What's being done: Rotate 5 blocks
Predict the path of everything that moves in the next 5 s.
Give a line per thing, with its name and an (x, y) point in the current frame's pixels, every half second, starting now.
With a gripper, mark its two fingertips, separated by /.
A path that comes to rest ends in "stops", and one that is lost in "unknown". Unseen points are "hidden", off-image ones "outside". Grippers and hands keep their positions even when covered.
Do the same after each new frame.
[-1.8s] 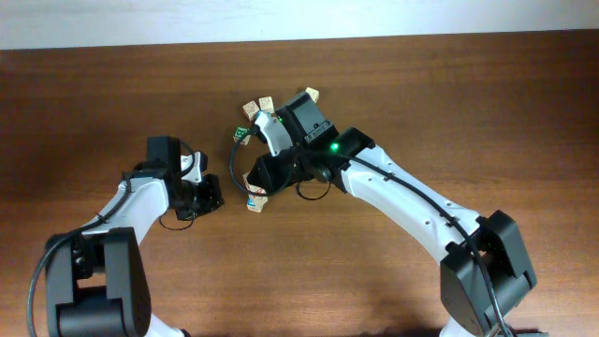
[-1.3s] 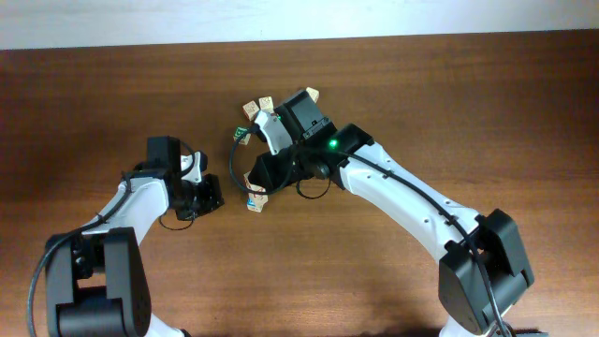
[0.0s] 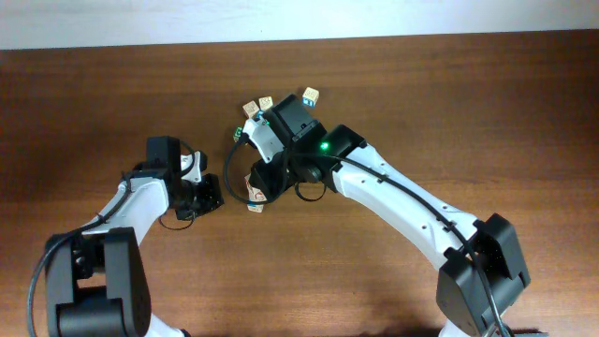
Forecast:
robot's left gripper: (222, 201)/(222, 201) (221, 201)/(221, 201) (221, 201)/(221, 201) (221, 201)/(221, 201) (220, 201)/(220, 201) (222, 198)/(222, 198) (236, 197)/(236, 197) (244, 202)/(244, 202) (246, 200)/(246, 200) (247, 199)/(247, 199) (253, 199)/(253, 199)
robot's right gripper: (252, 184)/(254, 183) (251, 186)/(252, 185) (255, 184)/(256, 183) (254, 180)/(255, 179) (313, 142)/(314, 141) (300, 183)/(300, 183) (290, 190)/(290, 190) (283, 194)/(283, 194) (277, 197)/(277, 197) stops

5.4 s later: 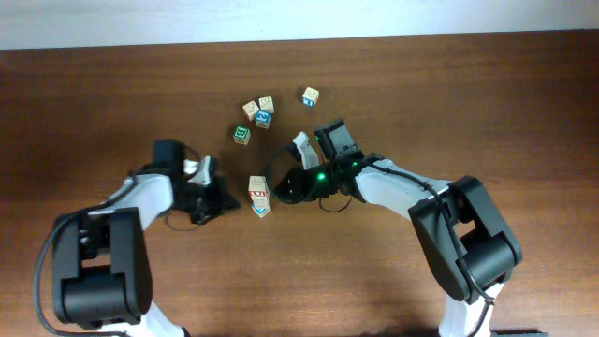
robot's left gripper: (240, 205)/(240, 205) (243, 224)/(243, 224) (249, 208)/(249, 208) (248, 205)/(248, 205) (250, 204)/(250, 204) (248, 217)/(248, 217) (249, 207)/(249, 207) (249, 208)/(249, 208) (249, 205)/(249, 205) (229, 187)/(229, 187) (125, 146)/(165, 125)
robot's right gripper: (275, 194)/(277, 194) (285, 187)/(285, 187) (279, 191)/(279, 191) (273, 196)/(273, 196) (273, 197)/(273, 197) (273, 197)/(273, 197) (273, 197)/(274, 197) (273, 198)/(273, 198) (270, 201)/(270, 201) (307, 176)/(311, 177) (418, 149)/(474, 137)

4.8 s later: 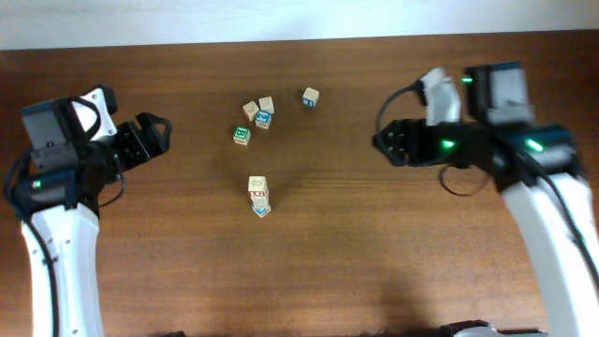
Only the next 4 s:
robot's left gripper: (137, 140)/(168, 125) (124, 146)/(165, 126) (123, 147)/(164, 126) (123, 147)/(164, 126) (122, 150)/(164, 129) (151, 195)/(203, 197) (150, 213)/(202, 213) stops
robot's right gripper: (373, 140)/(402, 138) (458, 228)/(522, 212) (417, 196)/(470, 178) (401, 217)/(447, 198) stops

